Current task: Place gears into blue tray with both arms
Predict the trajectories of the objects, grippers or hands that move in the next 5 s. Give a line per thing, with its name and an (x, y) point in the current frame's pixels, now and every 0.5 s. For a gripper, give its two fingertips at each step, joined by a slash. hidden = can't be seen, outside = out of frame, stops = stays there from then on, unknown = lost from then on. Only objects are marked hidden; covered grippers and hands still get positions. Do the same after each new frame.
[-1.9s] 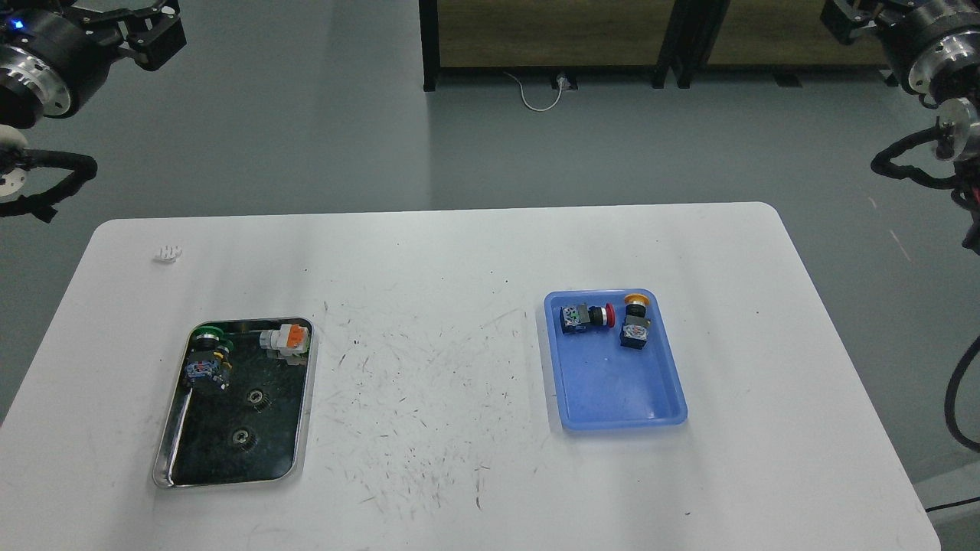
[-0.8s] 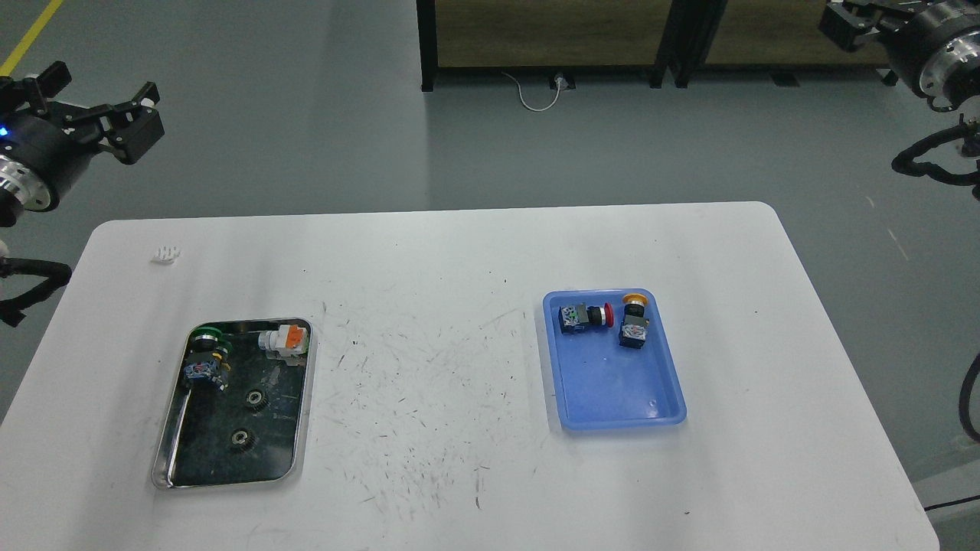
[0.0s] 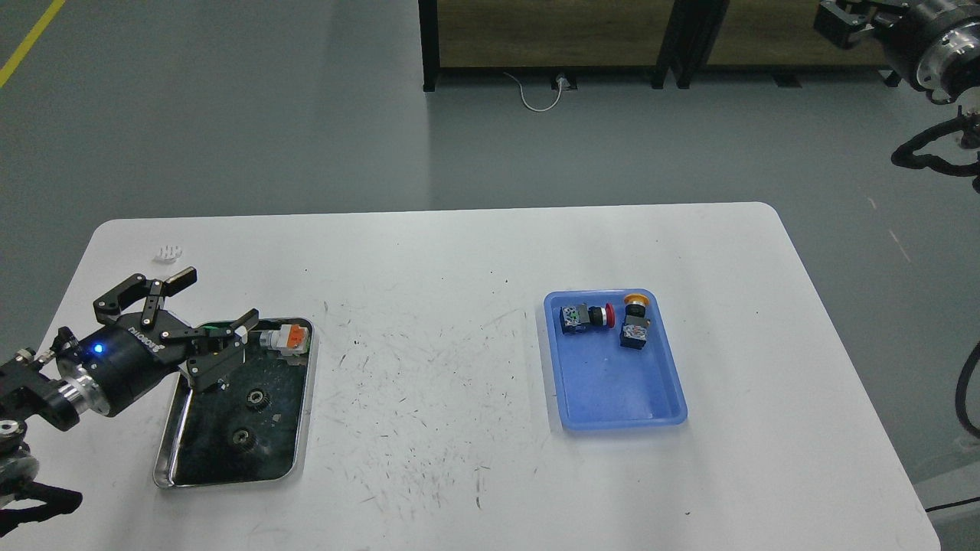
robot's left gripper: (228, 262)/(224, 312) (269, 364)/(258, 408) (267, 402)/(251, 445) (254, 409)/(241, 444) (253, 424)/(240, 458) (253, 420)/(242, 448) (258, 410)/(248, 438) (247, 407)/(235, 445) (236, 422)/(220, 464) (247, 418)/(230, 459) (265, 416)/(250, 454)
robot's right gripper: outside/(885, 9) outside/(861, 12) outside/(851, 15) outside/(849, 17) outside/(848, 19) outside/(844, 19) outside/(845, 19) outside/(846, 19) outside/(848, 24) outside/(839, 28) outside/(841, 28)

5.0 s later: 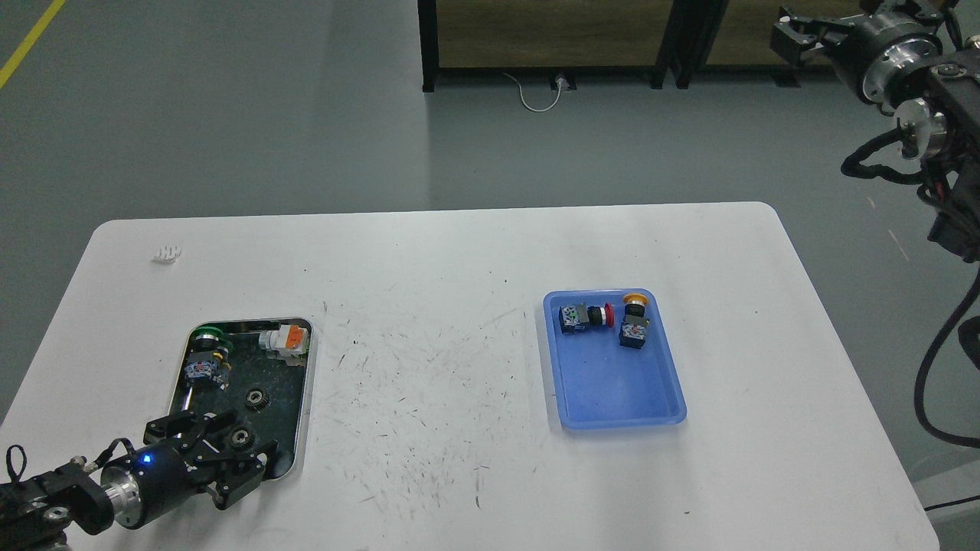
small black gear: (240, 438) (240, 438) (240, 438) (240, 436) (216, 406) (257, 348) (381, 344) (469, 394) (505, 413) (502, 415) (496, 415)
robot's left gripper: (265, 416)/(250, 454) (256, 417)/(242, 451) (255, 425)/(242, 455) (251, 428)/(243, 446) (228, 400)/(220, 418) (266, 342)/(257, 358) (400, 343)/(389, 357) (494, 398)/(480, 409) (520, 411)/(504, 422) (508, 406)/(490, 420) (520, 388)/(485, 415)
robot's right gripper: outside/(841, 28) outside/(841, 25) outside/(842, 25) outside/(842, 25) outside/(842, 25) outside/(840, 32) outside/(846, 36) outside/(838, 40) outside/(822, 50) outside/(814, 54) outside/(815, 55)

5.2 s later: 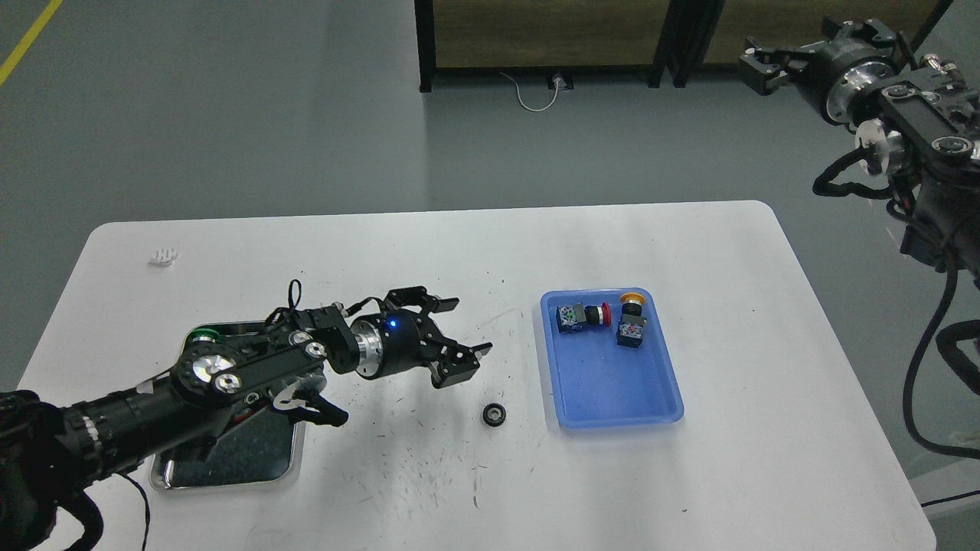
small black gear: (496, 415) (496, 415) (496, 415) (496, 415) (496, 415) (496, 415) (496, 415) (496, 415) (504, 404) (530, 371) (573, 369)
robot's left gripper: (487, 314)/(457, 351) (220, 156)/(207, 212) (41, 124)/(34, 189) (15, 122)/(9, 188) (1, 122)/outside outside outside outside outside outside outside
robot's right gripper: outside/(804, 54) (628, 78)/(641, 133) (502, 222)/(535, 262) (461, 317)/(503, 346) (463, 356)/(506, 384) (470, 372)/(510, 399) (472, 377)/(502, 398) (480, 379)/(503, 394) (484, 388)/(496, 396) (493, 350)/(502, 357) (583, 341)/(592, 349)

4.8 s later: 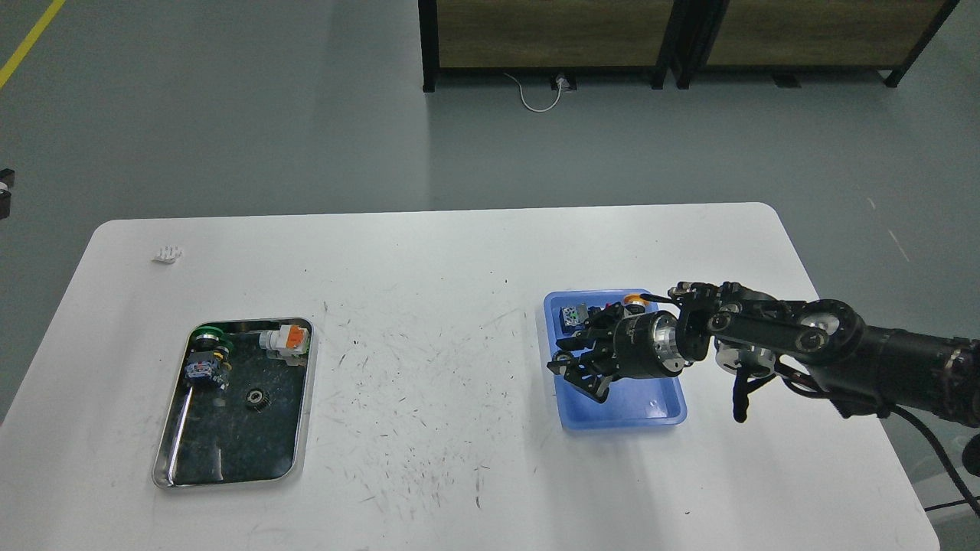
small black gear: (562, 360) (597, 389) stops
robot's left gripper: outside outside (5, 133)/(1, 199) (146, 216)/(135, 271) (231, 301)/(216, 352) (267, 337)/(253, 387) (261, 363)/(249, 405) (261, 378)/(250, 418) (268, 382)/(258, 418) (267, 392)/(259, 415) (264, 389)/(258, 407)
robot's right gripper: (555, 331)/(563, 340) (589, 347)/(616, 375) (589, 200)/(604, 246) (703, 30)/(691, 93) outside/(734, 58) outside/(731, 63) stops

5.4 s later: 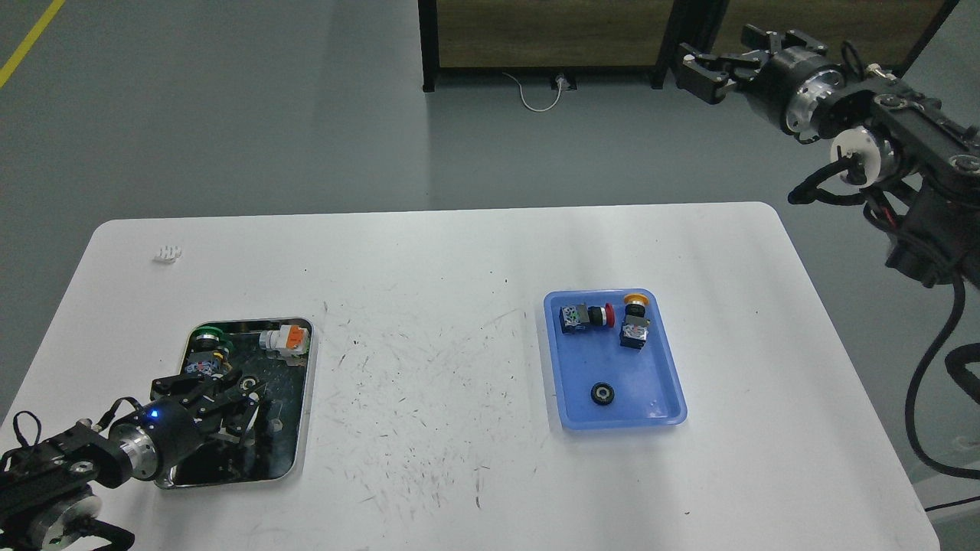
small black gear: (250, 384) (328, 355) (454, 375) (502, 399) (498, 404) (485, 404) stops
robot's left gripper: (254, 374)/(249, 392) (312, 338)/(303, 354) (475, 373)/(461, 384) (502, 386)/(486, 396) (501, 395)/(484, 406) (502, 387)/(464, 412) (434, 231)/(410, 278) (161, 153)/(152, 211) (68, 137)/(62, 200) (61, 130)/(57, 194) (55, 129)/(50, 193)
robot's right gripper: outside/(727, 61) outside/(740, 60) (769, 0)/(756, 68) (770, 1)/(758, 68) (767, 5)/(755, 72) (766, 10)/(755, 77) (696, 43)/(696, 106) (506, 195)/(534, 239) (450, 313)/(490, 345) (445, 360)/(487, 387) (449, 369)/(485, 392)

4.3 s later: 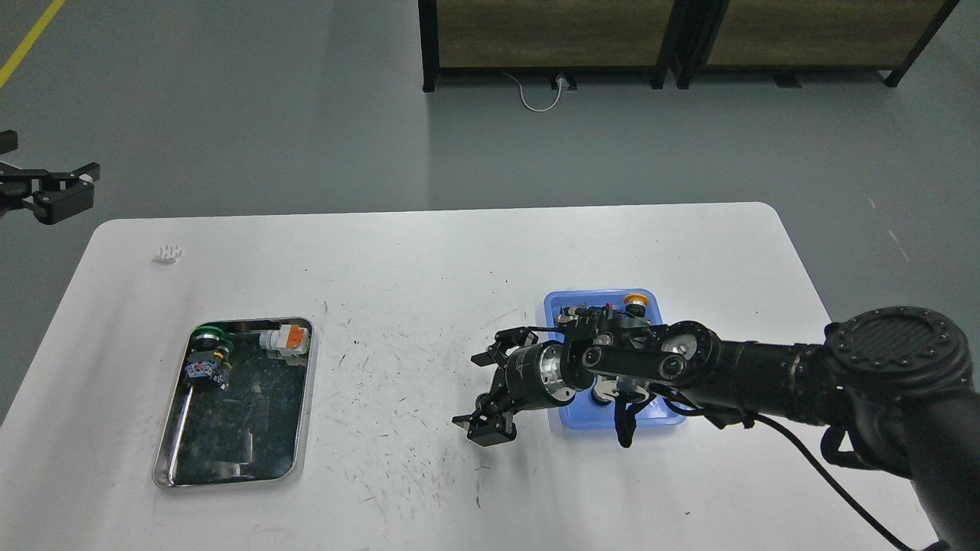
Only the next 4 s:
small black gear: (485, 404) (485, 404) (485, 404) (487, 400) (491, 387) (546, 369) (596, 364) stops
robot's left gripper: (62, 131)/(57, 195) (56, 129)/(52, 193) (51, 128)/(46, 193) (46, 127)/(41, 192) (36, 129)/(32, 194) (34, 131)/(29, 196) (34, 131)/(29, 196) (35, 126)/(30, 192) (39, 7)/(55, 84)
robot's right gripper: (447, 354)/(490, 382) (447, 370)/(485, 394) (460, 366)/(491, 386) (467, 377)/(483, 386) (476, 361)/(489, 370) (552, 312)/(564, 323) (584, 327)/(606, 348) (581, 229)/(606, 272) (703, 55)/(698, 118)

